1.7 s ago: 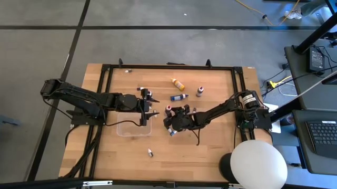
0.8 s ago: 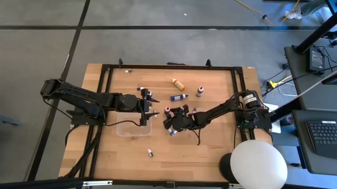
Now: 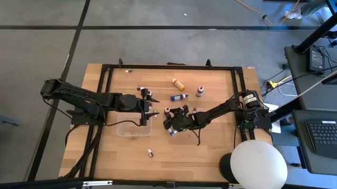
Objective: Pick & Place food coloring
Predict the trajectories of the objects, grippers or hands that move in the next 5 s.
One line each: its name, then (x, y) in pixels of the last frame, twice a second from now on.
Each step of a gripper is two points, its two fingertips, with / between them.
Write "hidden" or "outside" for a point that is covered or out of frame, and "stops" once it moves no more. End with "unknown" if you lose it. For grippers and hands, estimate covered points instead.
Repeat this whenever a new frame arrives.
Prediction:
robot's left gripper: (160, 102)/(159, 113) (160, 102)/(159, 113) (160, 102)/(159, 113) (160, 103)/(159, 113) (160, 101)/(161, 110) (165, 103)/(166, 112) (168, 104)/(169, 113) (168, 106)/(169, 115) (168, 107)/(168, 114) stops
robot's right gripper: (169, 111)/(165, 114) (170, 110)/(164, 115) (170, 112)/(163, 117) (170, 126)/(164, 126) (176, 132)/(170, 124) (181, 130)/(178, 119) (183, 126)/(181, 115) stops

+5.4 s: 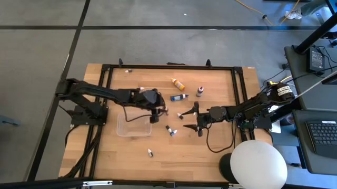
red food coloring bottle: (165, 111) (147, 113) (134, 117) (131, 116) (127, 116) (123, 115) (123, 116) hidden hidden (122, 116) (122, 116)
robot's left gripper: (165, 106)/(166, 110) (146, 109)/(147, 113) (133, 112)/(135, 115) (124, 112)/(127, 115) (122, 113)/(125, 116) (121, 112)/(124, 115) (121, 111)/(124, 115) (127, 103)/(130, 107) (140, 98)/(143, 103) (151, 93)/(153, 101) (147, 85)/(151, 92)

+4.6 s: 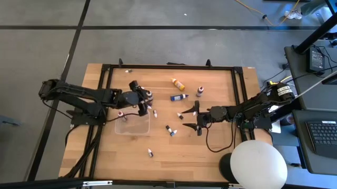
black food coloring bottle: (150, 96) (150, 96) (150, 96) (150, 96) (150, 96) (148, 99) (147, 102) (138, 112) (132, 113) (129, 113) (128, 113)
robot's left gripper: (149, 91)/(152, 99) (148, 86)/(152, 92) (148, 86)/(152, 92) (150, 89)/(153, 95) (149, 90)/(152, 95) (150, 91)/(152, 94) (148, 98)/(149, 101) (140, 109)/(141, 113) (132, 108)/(134, 111) (130, 108)/(132, 111) (129, 109)/(132, 112)

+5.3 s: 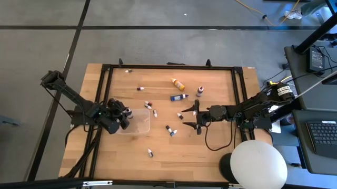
black food coloring bottle: (128, 113) (131, 114) (136, 118) (134, 118) (130, 117) (130, 118) (130, 118) (129, 117) (128, 115) (128, 115) hidden
robot's left gripper: (129, 109)/(132, 112) (132, 109)/(134, 113) (139, 114)/(140, 118) (135, 114)/(138, 118) (128, 112)/(132, 114) (128, 112)/(132, 115) (128, 113)/(132, 115) (128, 112)/(133, 115) (126, 111)/(132, 114) (124, 109)/(130, 112) (126, 103)/(132, 107)

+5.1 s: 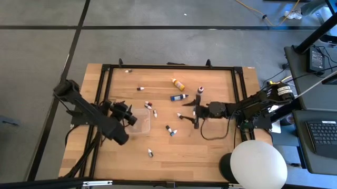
purple food coloring bottle: (200, 91) (200, 91) (200, 91) (200, 91) hidden hidden hidden hidden hidden (162, 97) (156, 105)
robot's left gripper: (125, 101)/(131, 105) (132, 96)/(136, 102) (145, 102)/(144, 110) (143, 101)/(142, 108) (139, 99)/(138, 106) stops
robot's right gripper: (181, 116)/(182, 105) (176, 107)/(177, 96) (182, 93)/(185, 84) (196, 87)/(202, 78) (198, 83)/(205, 76) (198, 89)/(205, 83) (198, 93)/(203, 87) (199, 91)/(202, 89) (188, 85)/(190, 82) (166, 87)/(167, 83) (160, 106)/(159, 101)

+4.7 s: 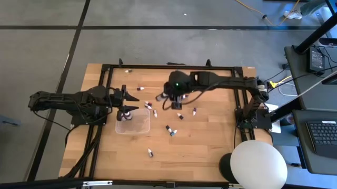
purple food coloring bottle: (162, 97) (153, 111) (152, 111) (152, 111) (151, 112) (149, 112) (149, 111) (149, 111) (150, 110) (144, 108) (141, 113)
robot's left gripper: (140, 101)/(139, 108) (141, 101)/(141, 107) (149, 107)/(148, 113) (152, 110)/(150, 116) (152, 106)/(151, 114) (152, 105)/(152, 113) (152, 108)/(151, 114) (152, 108)/(151, 113) (151, 107)/(151, 112) (145, 104)/(147, 109) (141, 110)/(144, 114)
robot's right gripper: (165, 97)/(165, 92) (158, 111)/(157, 106) (156, 112)/(155, 107) (156, 112)/(155, 107) (156, 113)/(155, 108) (153, 112)/(152, 107) (152, 112)/(151, 107) (152, 112)/(151, 107) (152, 111)/(151, 104) (162, 107)/(161, 101) (166, 108)/(166, 102)

